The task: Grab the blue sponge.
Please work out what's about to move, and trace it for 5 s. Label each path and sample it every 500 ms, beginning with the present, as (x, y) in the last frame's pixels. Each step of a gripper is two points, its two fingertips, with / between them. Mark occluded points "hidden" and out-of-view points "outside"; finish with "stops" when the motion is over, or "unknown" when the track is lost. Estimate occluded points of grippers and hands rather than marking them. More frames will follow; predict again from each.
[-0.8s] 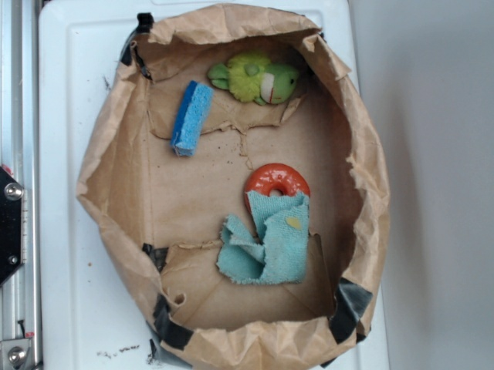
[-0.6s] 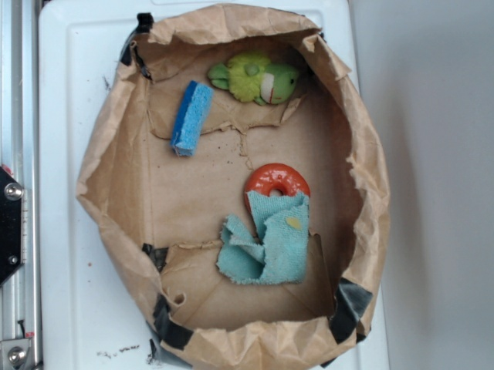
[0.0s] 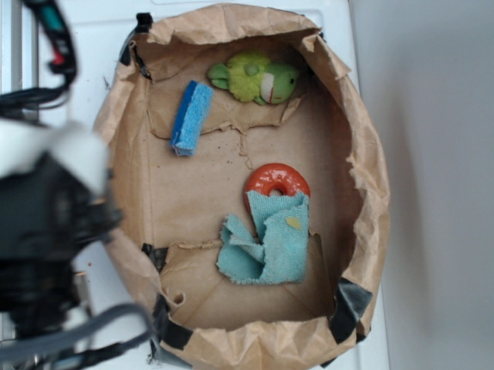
blue sponge: (191, 118) hidden (191, 118) (191, 118) (188, 124) (181, 129) hidden (173, 115) (175, 112) stops
black robot gripper: (4, 266)/(58, 304) (138, 184)/(184, 222) (162, 138)/(207, 173) (179, 126)/(221, 157) (171, 140)/(208, 172) (158, 149)/(181, 170) (143, 146)/(162, 170) (149, 129)/(191, 158) (174, 108)/(219, 137) (184, 92)/(223, 124) (174, 96)/(213, 130)

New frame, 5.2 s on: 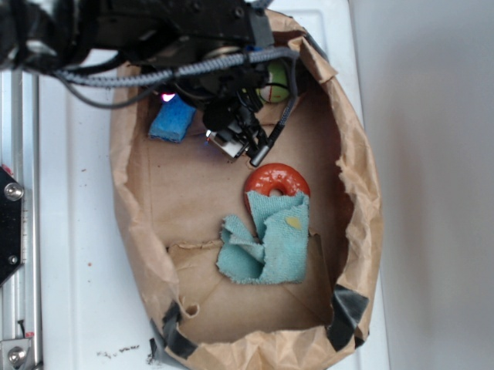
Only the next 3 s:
blue sponge: (177, 111) (178, 111) (181, 109) (182, 109) (188, 109) (194, 110) hidden
green plush toy: (255, 78) (255, 78) (255, 78) (256, 77) (257, 76) (269, 77) (272, 77)
black robot gripper: (170, 99)/(210, 133) (165, 103)/(202, 137) (164, 106)/(197, 140) (165, 107)/(197, 140) (167, 113)/(200, 140) (176, 118)/(206, 141) (166, 123)/(196, 146)

